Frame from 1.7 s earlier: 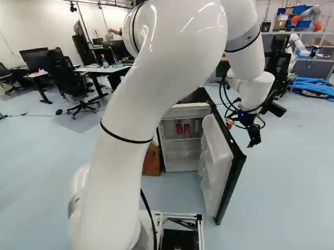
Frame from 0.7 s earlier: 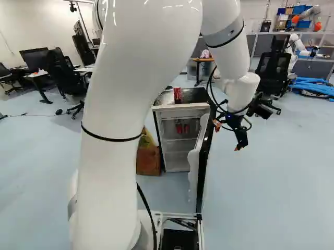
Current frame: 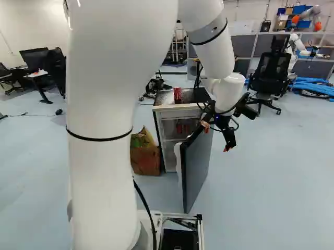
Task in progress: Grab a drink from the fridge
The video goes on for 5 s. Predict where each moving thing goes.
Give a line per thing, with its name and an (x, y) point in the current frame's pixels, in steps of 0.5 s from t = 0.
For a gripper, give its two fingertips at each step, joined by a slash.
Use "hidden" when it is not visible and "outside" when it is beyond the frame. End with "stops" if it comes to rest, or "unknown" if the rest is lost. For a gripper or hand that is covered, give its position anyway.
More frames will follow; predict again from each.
black mini fridge door: (195, 157) (191, 155) (187, 153) (186, 151) (185, 148) (185, 146) (184, 144) (184, 142) stops
black two-finger gripper: (206, 132)/(224, 152) (197, 133)/(216, 151) (188, 134)/(207, 151) (181, 134)/(199, 149) (174, 132)/(194, 145) (169, 130)/(189, 140) (164, 127)/(184, 135) (162, 124)/(182, 130) (161, 119)/(181, 124) stops

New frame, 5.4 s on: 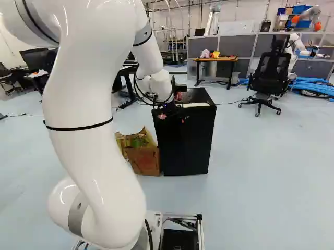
black two-finger gripper: (162, 118)/(183, 122) (163, 120)/(185, 120) (164, 120)/(185, 118) (164, 119)/(185, 117) (164, 118)/(185, 116) (163, 119)/(185, 117) (161, 122)/(184, 120) (160, 120)/(183, 117) (161, 113)/(183, 110) (162, 106)/(183, 103) (163, 102)/(184, 100)

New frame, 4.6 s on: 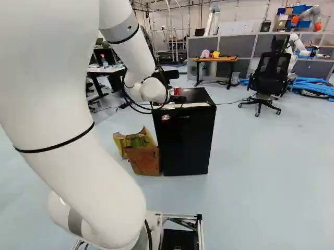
black two-finger gripper: (162, 104)/(183, 102) (164, 102)/(184, 100) (165, 100)/(185, 98) (166, 98)/(186, 96) (168, 97)/(186, 95) (168, 96)/(186, 95) (169, 96)/(187, 94) (170, 95)/(187, 94) (170, 96)/(187, 94) (170, 96)/(186, 94) (173, 95)/(183, 94)

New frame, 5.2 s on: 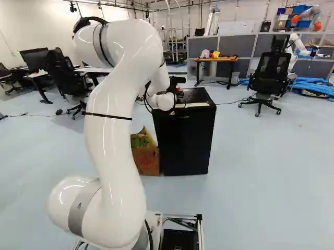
red soda can: (177, 95) (177, 92) (176, 90) (175, 90) (173, 90) (169, 92) (163, 98) (157, 105) (154, 111) (153, 114) (151, 118)
black two-finger gripper: (174, 95)/(182, 94) (173, 92)/(181, 91) (173, 90)/(181, 89) (172, 90)/(179, 89) (170, 90)/(178, 89) (165, 93)/(174, 92) (158, 98)/(168, 98) (152, 106)/(162, 106) (148, 112)/(159, 111) (147, 115)/(158, 115) (146, 119)/(157, 118)

